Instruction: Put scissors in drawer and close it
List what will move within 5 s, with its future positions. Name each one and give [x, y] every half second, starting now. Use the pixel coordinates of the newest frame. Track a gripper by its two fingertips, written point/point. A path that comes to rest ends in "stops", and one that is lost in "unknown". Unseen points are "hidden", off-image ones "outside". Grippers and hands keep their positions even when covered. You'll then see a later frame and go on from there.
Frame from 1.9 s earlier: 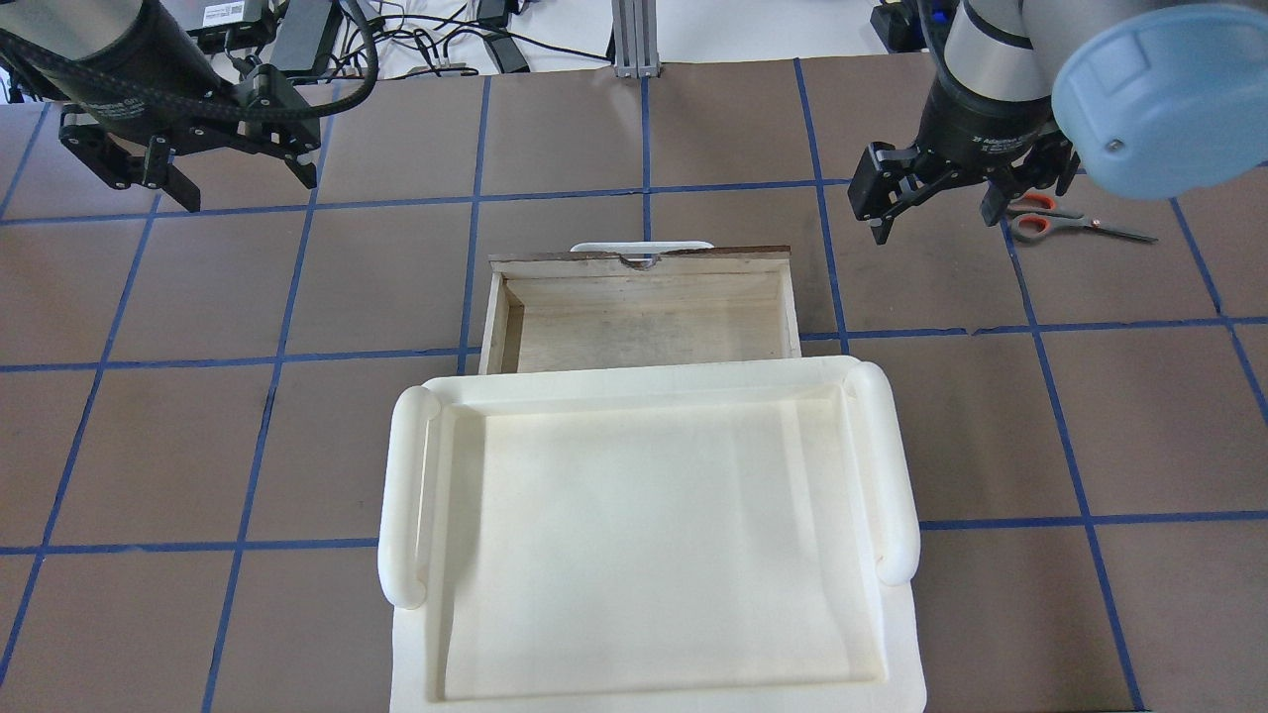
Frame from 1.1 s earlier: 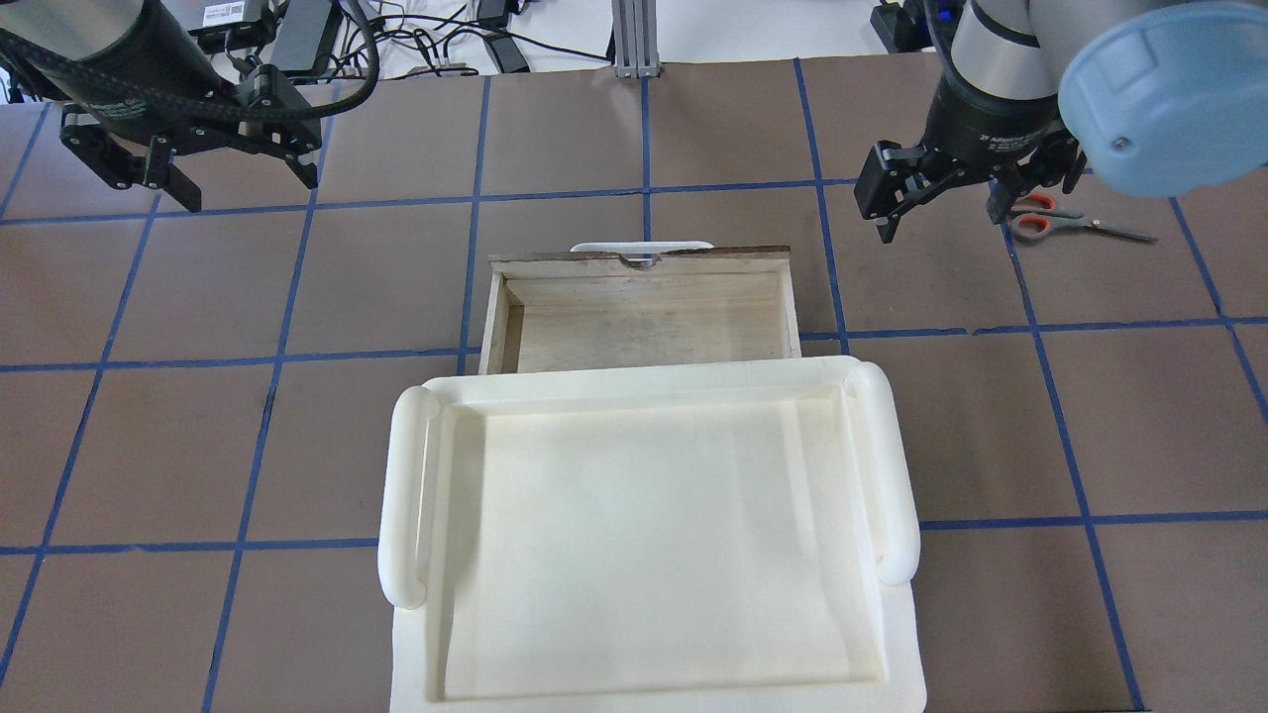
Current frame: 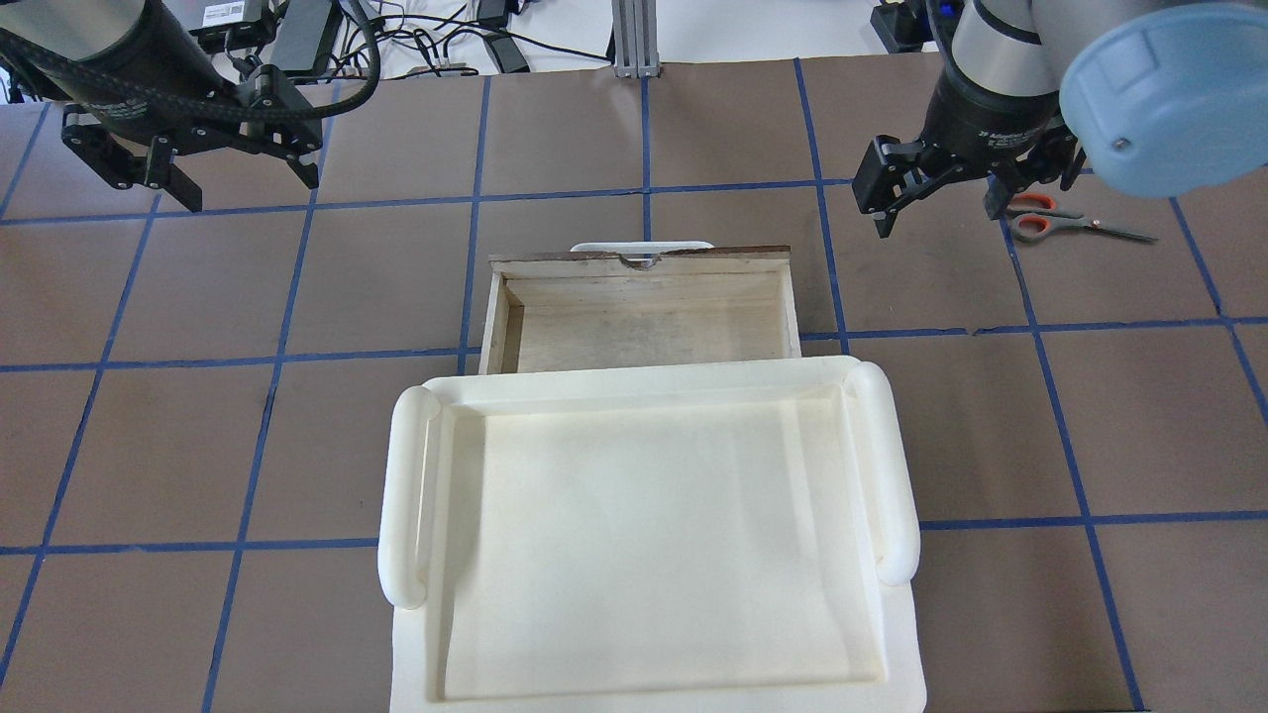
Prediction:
robot's right gripper: [886, 228]/[987, 211] [898, 219]/[996, 195] [978, 210]/[1063, 176] [1011, 220]/[1094, 184] [1016, 229]/[1081, 181] [1047, 224]/[1080, 164] [1054, 222]/[1071, 162] [1061, 229]/[1078, 171] [1065, 226]/[1080, 171] [1081, 232]/[1095, 179] [1074, 241]/[1086, 193]

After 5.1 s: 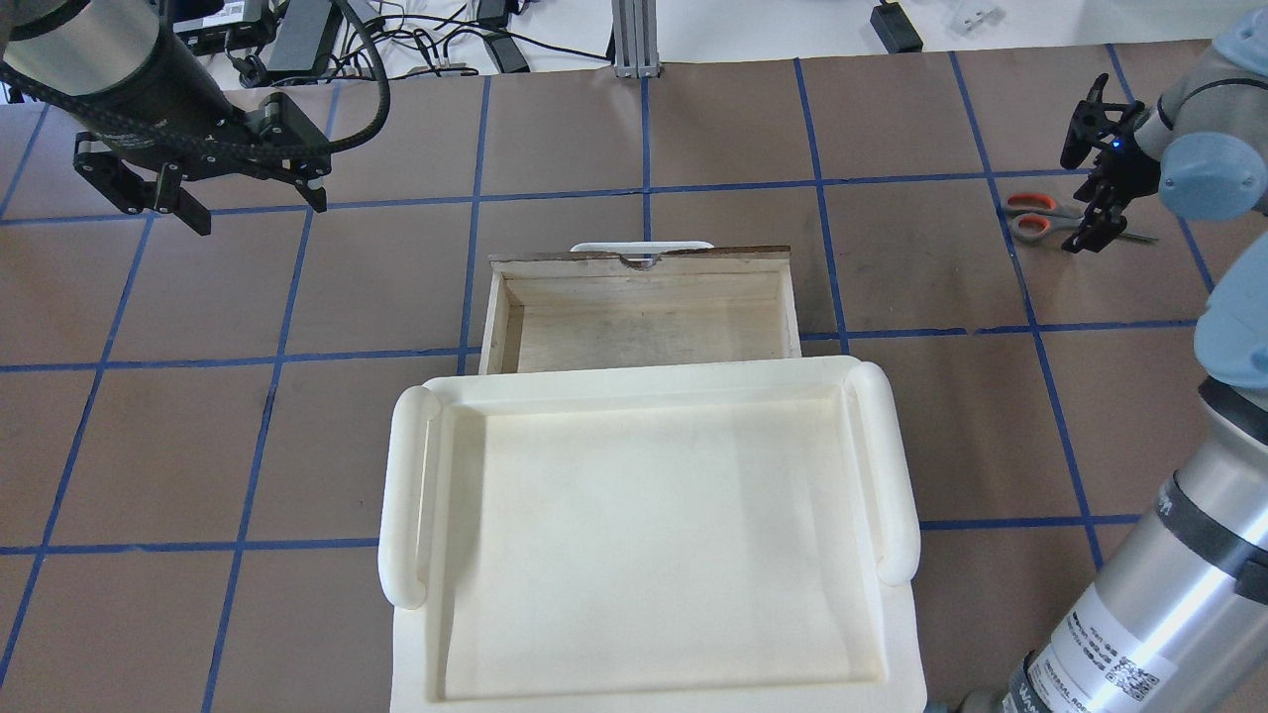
scissors with orange-grey handles: [1070, 222] [1070, 220] [1067, 209] [1011, 173] [898, 148] [801, 150] [708, 180] [645, 232] [635, 293] [635, 331] [633, 348]
robot's right gripper: [1074, 242]/[1086, 195] [1078, 235]/[1083, 213] [1083, 217]/[1087, 201] [1026, 180]/[1028, 162] [930, 147]/[931, 126] [773, 168]/[773, 145] [676, 216]/[675, 191] [643, 267]/[643, 243] [654, 314]/[656, 292] [652, 342]/[655, 320] [649, 363]/[652, 341]

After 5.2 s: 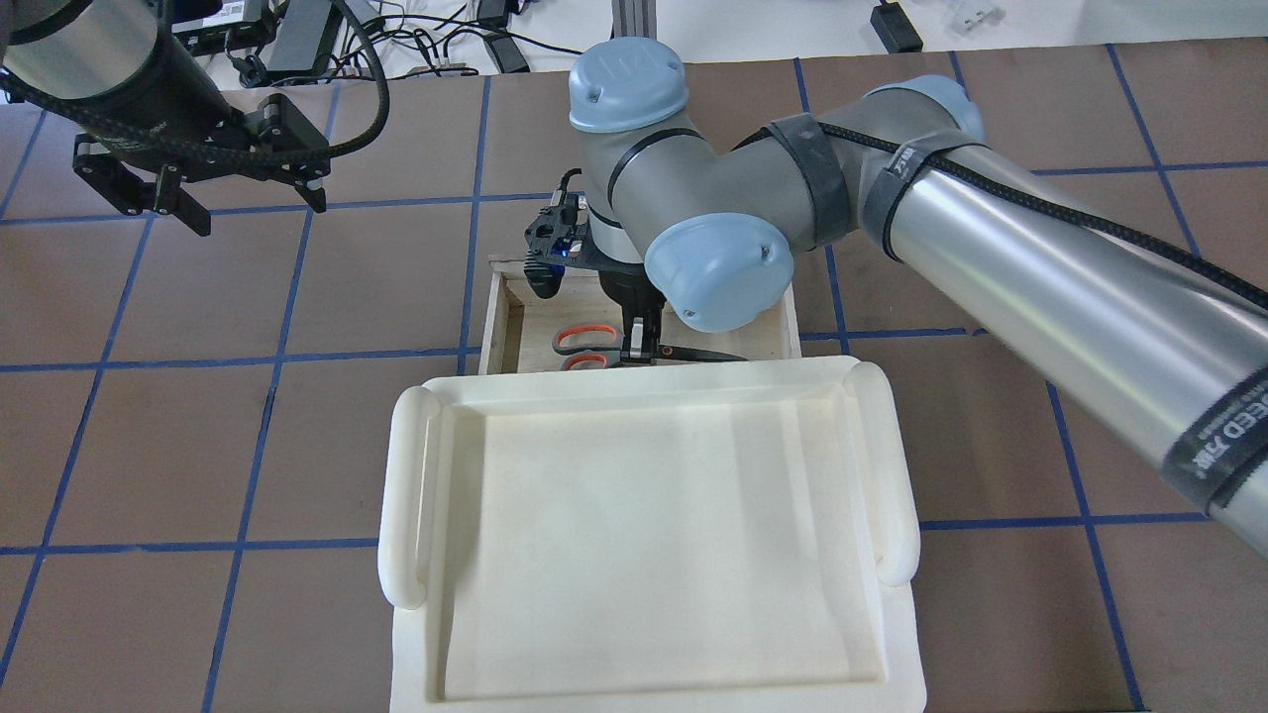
robot's left gripper: [213, 226]/[319, 204] [210, 225]/[316, 202] [211, 194]/[315, 169] [282, 155]/[374, 129] [424, 153]/[503, 133] [519, 173]/[591, 157] [543, 202]/[613, 191] [549, 223]/[618, 213] [551, 240]/[619, 231] [553, 257]/[622, 247] [553, 266]/[622, 257]
robot's right gripper: [650, 366]/[653, 344] [647, 374]/[654, 330] [636, 318]/[677, 252] [683, 191]/[770, 167] [784, 147]/[879, 144] [829, 168]/[927, 164] [857, 179]/[959, 170] [867, 187]/[973, 180] [874, 230]/[982, 220] stops

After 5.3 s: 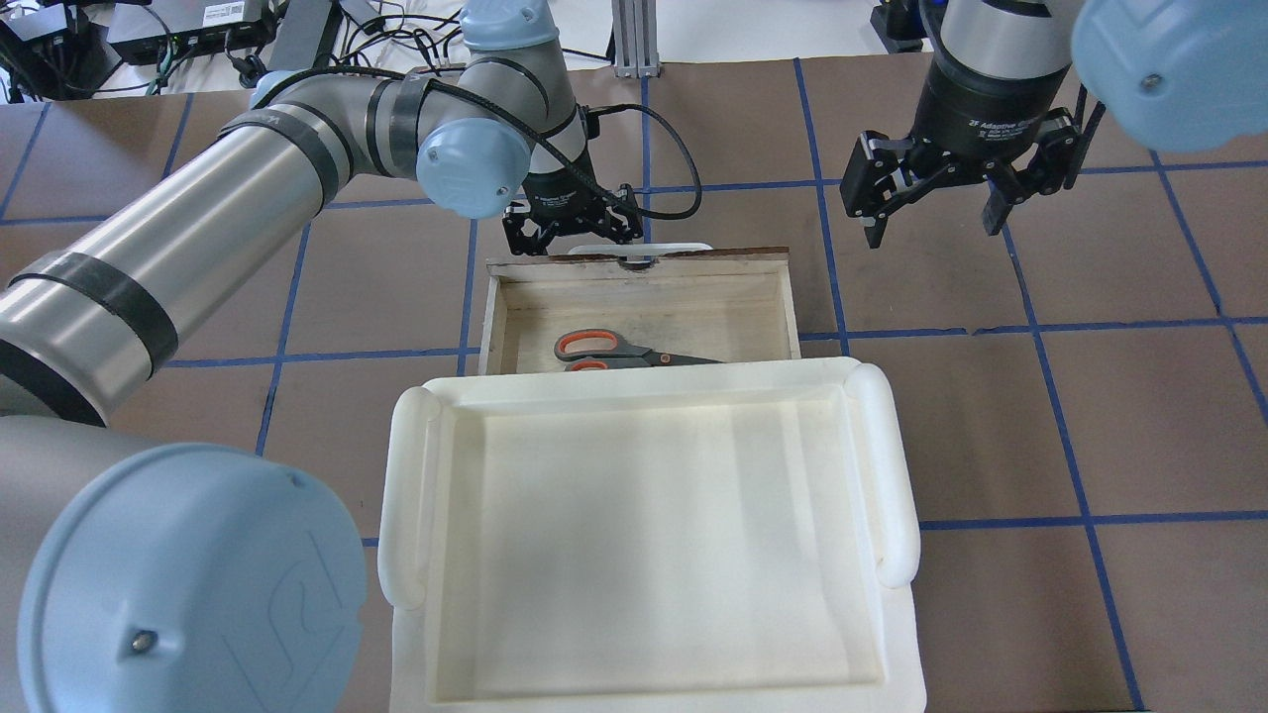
scissors with orange-grey handles: [632, 358] [632, 360] [631, 363] [628, 368] [628, 368] [628, 368] [628, 371] [628, 384] hidden hidden hidden
wooden drawer with white handle: [640, 327] [640, 329] [639, 333] [638, 337] [638, 337] [638, 337] [638, 338] [637, 350] [635, 366] [633, 383] [634, 400]
robot's left gripper: [551, 270]/[621, 260] [549, 275]/[619, 265] [547, 276]/[618, 266] [539, 250]/[611, 239] [542, 250]/[614, 239] [550, 263]/[622, 252] [555, 270]/[629, 261] [555, 281]/[629, 273] [546, 293]/[623, 285] [540, 308]/[617, 300] [535, 327]/[614, 319]

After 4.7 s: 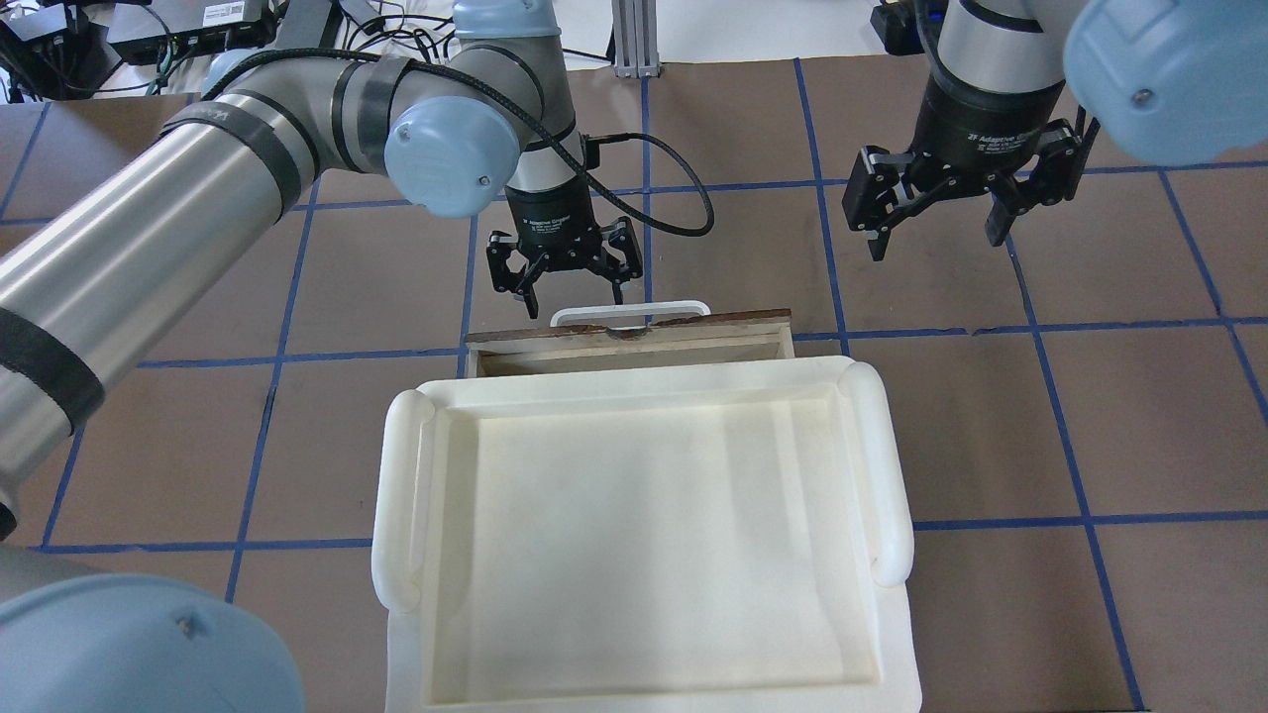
wooden drawer with white handle: [632, 388] [634, 404] [635, 420] [636, 438] [636, 446] hidden hidden hidden hidden hidden hidden
robot's left gripper: [538, 314]/[616, 307] [533, 331]/[612, 324] [529, 350]/[609, 343] [524, 368]/[605, 361] [521, 383]/[602, 376] [523, 393]/[605, 385] [521, 403]/[604, 395] [523, 410]/[606, 403] [513, 373]/[596, 368] [462, 278]/[548, 271] [359, 200]/[457, 188]

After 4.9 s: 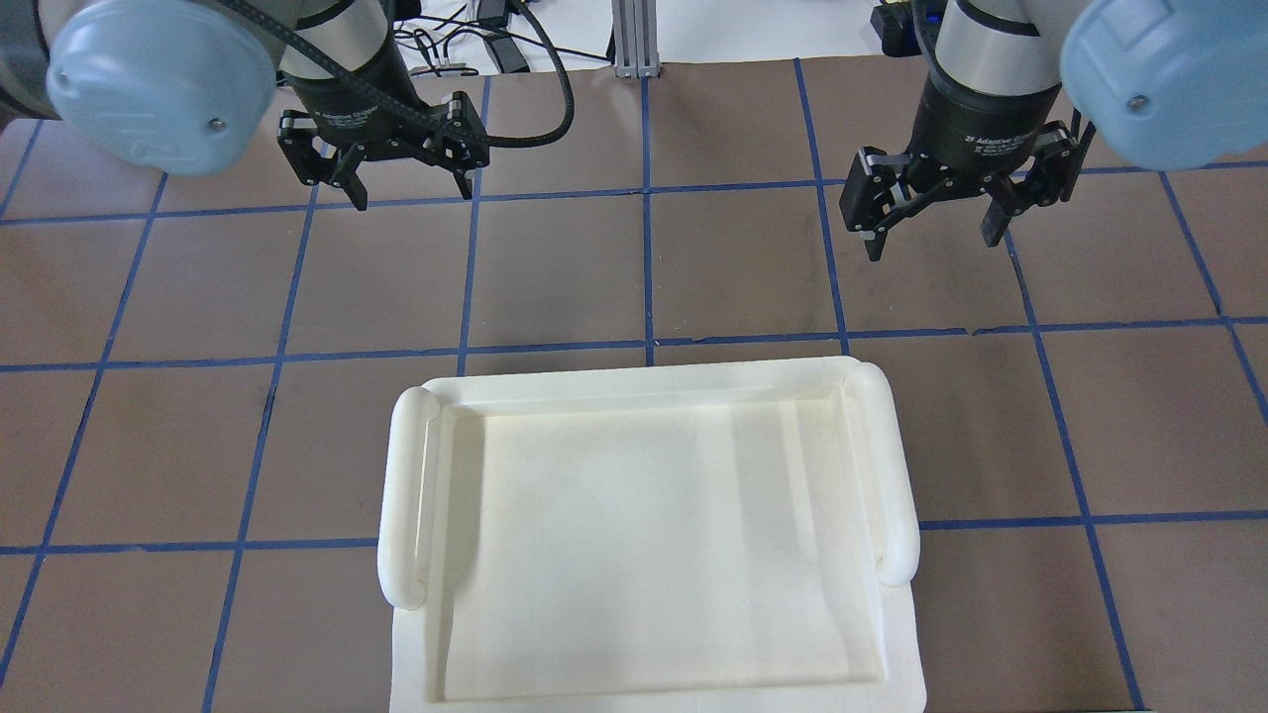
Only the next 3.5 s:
robot's left gripper: [370, 206]/[467, 194] [328, 209]/[435, 194] [305, 221]/[412, 209] [293, 211]/[402, 203] [301, 216]/[409, 210] [303, 216]/[411, 211] [308, 224]/[415, 219] [310, 224]/[417, 219]

